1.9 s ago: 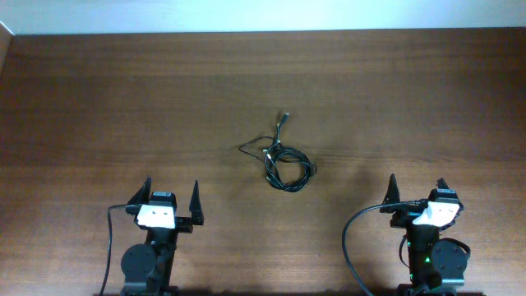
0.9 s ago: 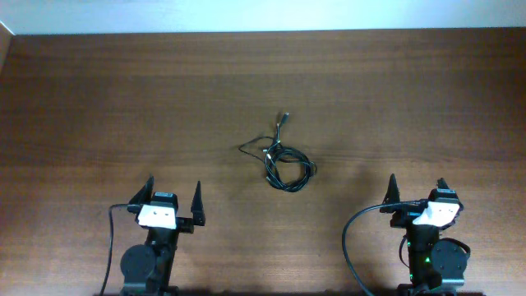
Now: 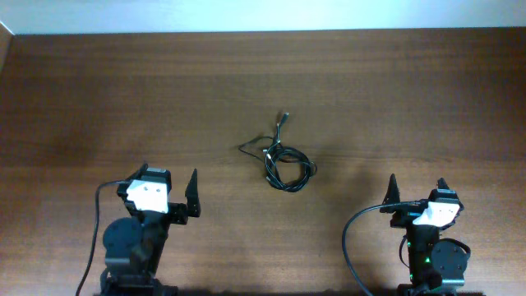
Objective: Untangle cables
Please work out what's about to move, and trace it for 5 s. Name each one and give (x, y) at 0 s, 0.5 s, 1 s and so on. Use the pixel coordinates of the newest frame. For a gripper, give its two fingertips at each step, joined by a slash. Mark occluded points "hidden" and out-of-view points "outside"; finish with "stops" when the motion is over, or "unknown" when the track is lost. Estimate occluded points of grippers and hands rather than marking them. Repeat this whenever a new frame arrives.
tangled black cables: (285, 164) (285, 164) (285, 164) (286, 164) (288, 164) (288, 167) (291, 167) (294, 167) (305, 164) (316, 169) (319, 184)
robot's left gripper: (148, 165)/(194, 171) (184, 145)/(222, 153) (227, 169)/(261, 177) (246, 145)/(282, 153) (273, 169)/(273, 169) (271, 172)/(271, 172) (272, 169)/(272, 169) (278, 169)/(278, 169) (291, 167)/(291, 167) (299, 167)/(299, 167) (305, 171)/(305, 171)
robot's right gripper: (393, 175)/(438, 179) (393, 175)/(438, 179) (393, 175)/(438, 179) (393, 175)/(438, 179) (393, 175)/(438, 179) (393, 175)/(438, 179) (393, 175)/(438, 179) (392, 176)/(437, 179) (340, 205)/(349, 204) (335, 197)/(341, 207) (328, 187)/(329, 188)

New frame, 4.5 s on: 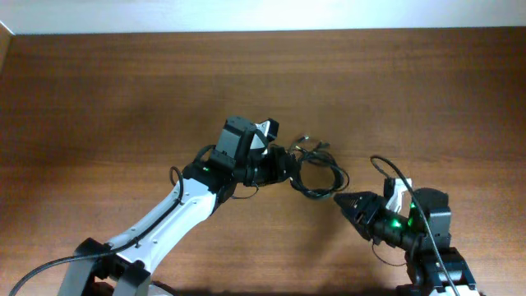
tangled black cables: (316, 169) (319, 184) (320, 191) (320, 191) (319, 197) (317, 202) (315, 207) (300, 193) (277, 166) (289, 175) (265, 177)
robot's left gripper: (299, 167)/(299, 167) (305, 171)/(305, 171) (260, 171)/(286, 183) (300, 201)/(312, 216) (264, 159)/(264, 159) (269, 181)/(286, 186) (298, 178)/(307, 215) (252, 139)/(252, 139) (256, 154)/(257, 154) (276, 161)/(276, 161) (261, 155)/(265, 159)
robot's right gripper: (335, 197)/(341, 207) (328, 187)/(329, 188) (325, 201)/(326, 202) (317, 200)/(318, 200) (317, 215)/(317, 215) (315, 210)/(315, 211) (315, 214)/(316, 215) (312, 214)/(314, 215) (306, 185)/(308, 186) (307, 178)/(313, 182) (291, 196)/(301, 199)

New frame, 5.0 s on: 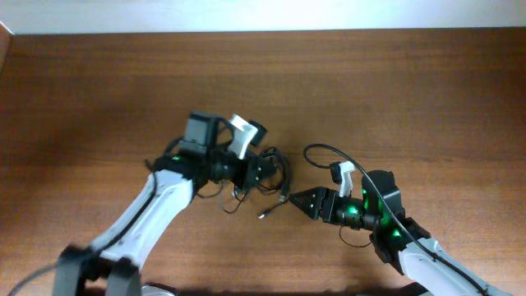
tangled black cables: (263, 177) (264, 184) (267, 189) (273, 190) (279, 191) (270, 179) (265, 182) (262, 188) (249, 192) (248, 192) (249, 181)
robot's left gripper: (265, 160)/(271, 165) (225, 142)/(262, 153) (246, 173)/(247, 173) (255, 154)/(255, 154) (265, 151)/(265, 151) (172, 149)/(172, 149) (209, 127)/(209, 127) (186, 139)/(186, 139) (154, 151)/(158, 148) (194, 192)/(228, 175) (221, 154)/(221, 154)
robot's right gripper: (291, 197)/(302, 201) (303, 207)/(320, 216) (306, 213)/(324, 223) (295, 169)/(304, 166) (301, 169)/(301, 169) (324, 187)/(324, 187) (320, 187)/(337, 190) (283, 194)/(283, 194) (365, 190)/(367, 190) (332, 211)/(344, 213) (302, 211)/(314, 211)

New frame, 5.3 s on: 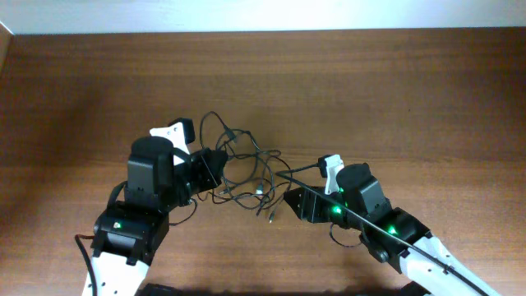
tangled black cables: (245, 170) (241, 169) (246, 176) (251, 183) (253, 188) (248, 181) (263, 173) (265, 168) (218, 166) (230, 169) (251, 175)
robot's left gripper: (224, 154)/(224, 154) (220, 152)/(220, 152) (221, 151)/(221, 151) (189, 165)/(189, 165) (190, 176)/(190, 176) (148, 159)/(150, 157) (213, 145)/(213, 145) (238, 129)/(238, 129) (151, 152)/(166, 133) (209, 126)/(214, 125) (247, 93)/(247, 93)
robot's right gripper: (285, 196)/(301, 196) (276, 191)/(292, 204) (266, 193)/(266, 194) (377, 196)/(378, 196) (450, 215)/(450, 215) (443, 226)/(443, 226) (354, 183)/(379, 188) (279, 212)/(287, 204) (364, 175)/(364, 175) (352, 194)/(365, 197) (283, 202)/(285, 176)

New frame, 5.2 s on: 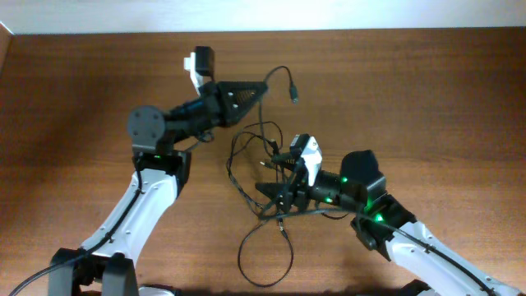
tangled black cables: (261, 177) (281, 175) (300, 172) (303, 171) (302, 171) (302, 171) (302, 171) (302, 171) (271, 136) (274, 120) (279, 125)
robot's left gripper: (264, 88)/(264, 88) (228, 58)/(228, 58) (255, 109)/(255, 109) (270, 174)/(307, 189) (234, 161)/(264, 158) (244, 151)/(280, 154) (238, 165)/(268, 169) (235, 150)/(266, 155) (239, 155)/(239, 155) (268, 87)/(268, 87) (237, 69)/(237, 69)
robot's right gripper: (259, 185)/(272, 160) (343, 158)/(346, 158) (332, 164)/(334, 164) (363, 187)/(381, 194) (364, 202)/(382, 211) (362, 208)/(380, 216) (362, 214)/(380, 223) (362, 218)/(380, 227) (362, 217)/(380, 226) (321, 198)/(331, 196) (352, 168)/(376, 187)

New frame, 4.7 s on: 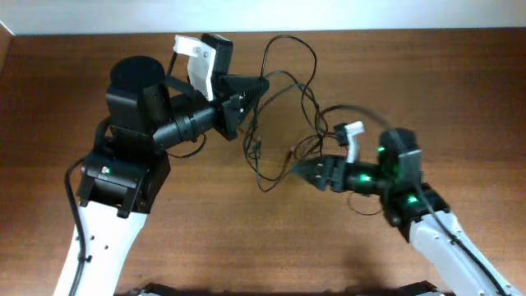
tangled black cables: (289, 125) (273, 125) (287, 145) (266, 144) (279, 160) (299, 159) (297, 160) (295, 164) (300, 160) (302, 157) (302, 156)
robot's left gripper: (265, 83)/(265, 83) (191, 66)/(191, 66) (258, 91)/(258, 91) (209, 79)/(209, 79) (120, 106)/(123, 104) (250, 158)/(284, 147) (290, 119)/(319, 110) (325, 142)/(357, 131) (335, 98)/(335, 98) (321, 140)/(321, 140) (323, 149)/(323, 149)
robot's right gripper: (296, 166)/(306, 166) (387, 164)/(413, 184) (296, 150)/(304, 152) (319, 192)/(319, 192) (407, 200)/(407, 200) (349, 208)/(349, 208) (327, 210)/(327, 210) (296, 220)/(296, 219) (332, 213)/(332, 213) (353, 159)/(361, 158) (351, 143)/(352, 143)

